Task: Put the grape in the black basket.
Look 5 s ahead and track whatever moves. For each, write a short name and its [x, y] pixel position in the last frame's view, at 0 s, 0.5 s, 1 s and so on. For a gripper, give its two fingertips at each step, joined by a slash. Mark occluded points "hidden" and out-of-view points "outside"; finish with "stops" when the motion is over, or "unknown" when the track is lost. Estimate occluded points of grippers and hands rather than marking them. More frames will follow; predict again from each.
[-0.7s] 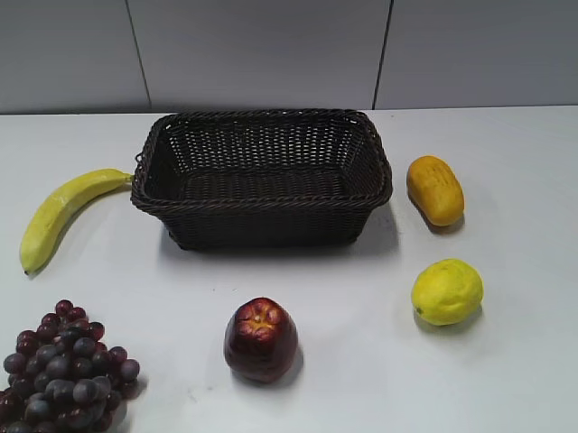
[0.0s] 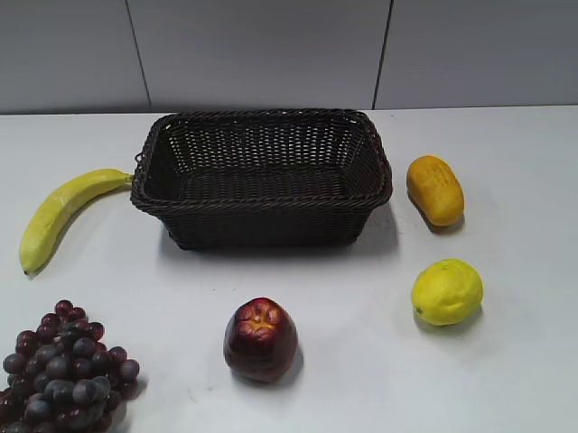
bunch of dark purple grapes: [63, 377] [63, 377] [63, 377] [64, 380] [66, 385] [70, 390] [77, 336] [101, 224] [163, 54] [206, 68] [227, 104]
robot's left gripper: outside outside outside [4, 339]/[60, 371] [50, 385]/[103, 415] [63, 414]/outside [72, 415]/[100, 430] [104, 168]/[125, 177] outside [207, 27]/[227, 31] [228, 110]/[245, 115]

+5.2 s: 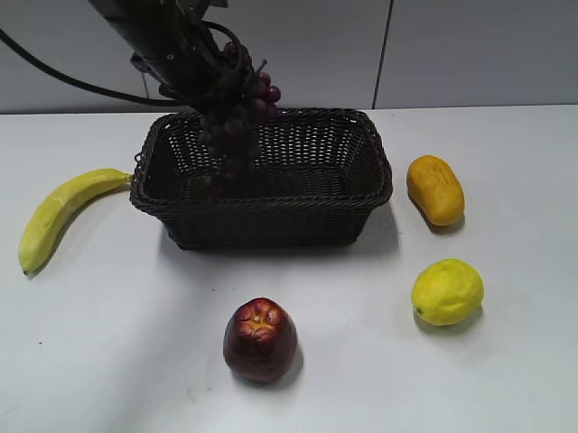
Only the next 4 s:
bunch of dark purple grapes: [234, 115] [226, 158] [221, 183] stops
robot's left gripper: [221, 111]/[251, 120] [196, 92]/[240, 108] [19, 10]/[77, 39] outside outside outside outside outside outside

